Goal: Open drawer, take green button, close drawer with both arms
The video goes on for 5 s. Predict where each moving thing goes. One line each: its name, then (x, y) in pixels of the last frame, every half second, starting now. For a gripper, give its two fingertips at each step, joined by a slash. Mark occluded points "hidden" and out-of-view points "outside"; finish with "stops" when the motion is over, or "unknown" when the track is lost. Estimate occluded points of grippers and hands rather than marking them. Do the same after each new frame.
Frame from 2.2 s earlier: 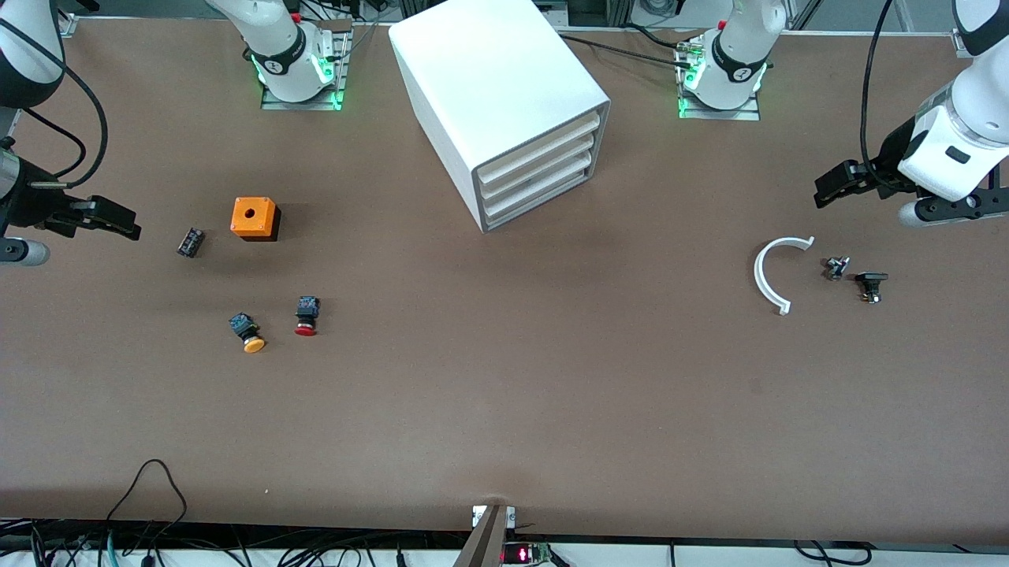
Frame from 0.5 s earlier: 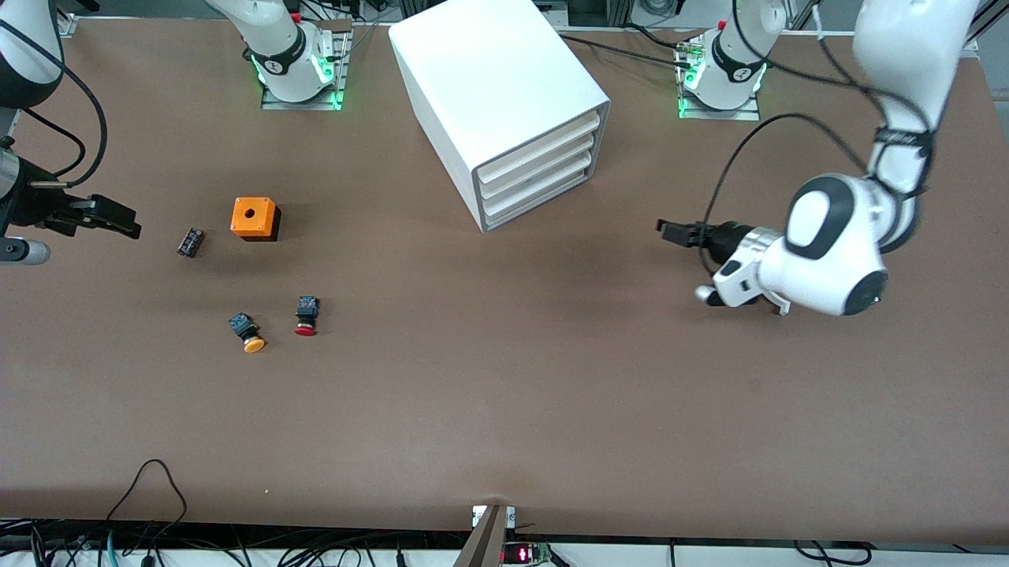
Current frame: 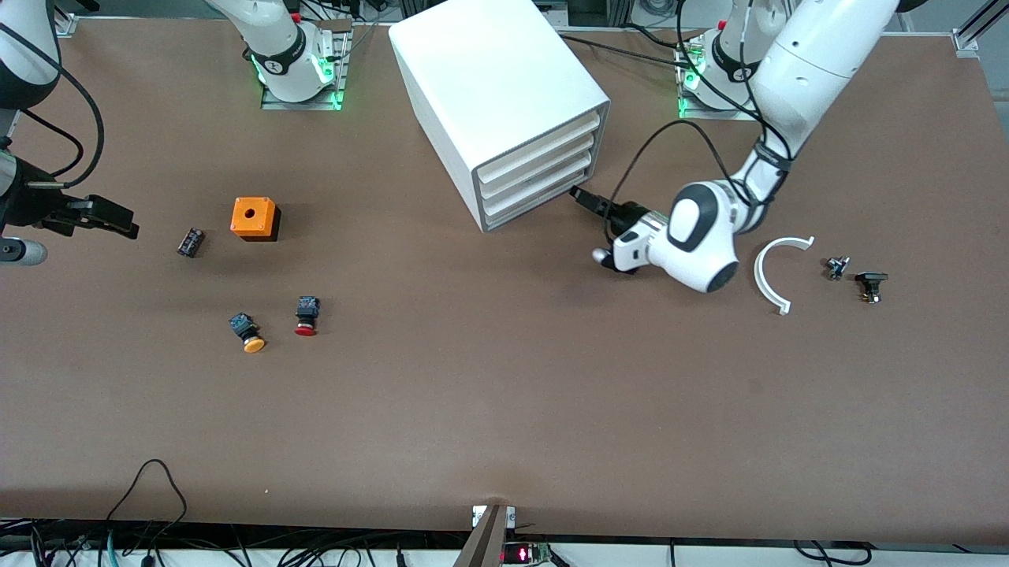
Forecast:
white drawer: (511, 154) (511, 154) (511, 155) (538, 183) (562, 218) stops
green push button: hidden hidden hidden (541, 211) (565, 248) stops
robot's left gripper: (572, 190)/(596, 201) (550, 171)/(572, 185) (545, 166)/(563, 178) (567, 198)/(573, 202) (600, 245)/(610, 252) (726, 265)/(762, 288) (831, 186)/(892, 200) stops
robot's right gripper: (74, 230)/(133, 233) (73, 230)/(132, 233) (80, 232)/(138, 234) (149, 266)/(206, 260) (257, 293)/(311, 277) (422, 281)/(465, 251) (505, 262)/(530, 223) (537, 251)/(547, 209) (547, 257)/(553, 217) (552, 265)/(557, 226) (550, 269)/(554, 233)

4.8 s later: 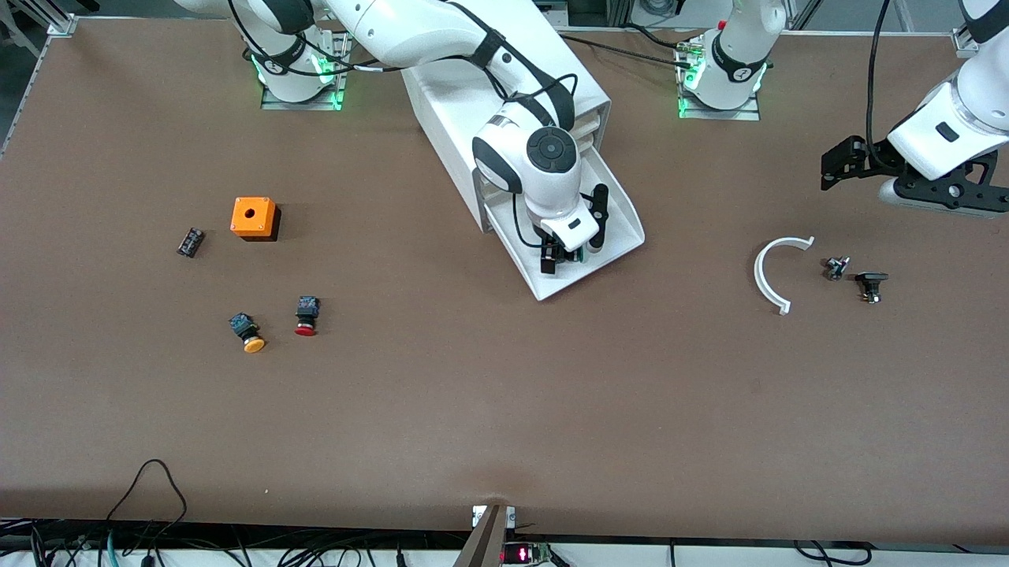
white drawer: (563, 222) (563, 222) (563, 222) (563, 222) (563, 222) (563, 222) (557, 216) (550, 209) (543, 202) (513, 159) (511, 154)
green push button: (563, 252) (562, 256) (547, 265) (500, 295) (401, 344) (364, 332) stops
robot's left gripper: (825, 185)/(888, 194) (826, 184)/(888, 193) (828, 190)/(890, 199) (829, 189)/(891, 198) (828, 189)/(890, 198) (816, 202)/(875, 211) (713, 276)/(762, 281) (618, 300)/(657, 296) (569, 268)/(606, 260) (533, 217)/(570, 207) (541, 223)/(578, 210)
robot's right gripper: (549, 267)/(554, 228) (554, 266)/(557, 245) (539, 275)/(542, 258) (485, 295)/(495, 277) (373, 344)/(392, 333) (346, 327)/(364, 320) (342, 321)/(373, 313) (301, 306)/(349, 298) (230, 277)/(284, 278) (158, 230)/(215, 232) (79, 232)/(142, 241)

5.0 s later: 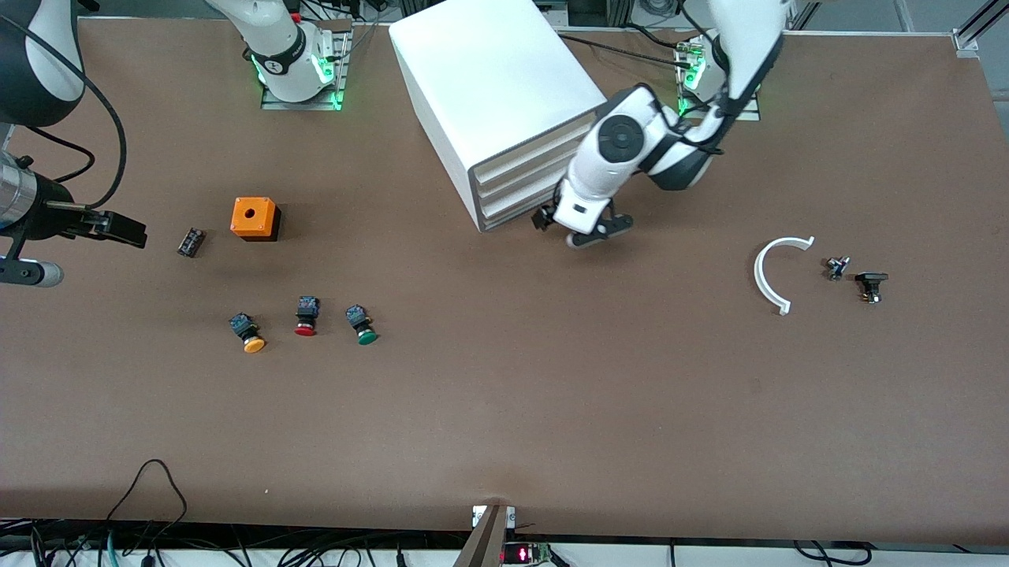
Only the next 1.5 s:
robot's left gripper: (542, 225)/(579, 211) (679, 257)/(725, 248) (837, 194)/(897, 195) (825, 190)/(885, 198)

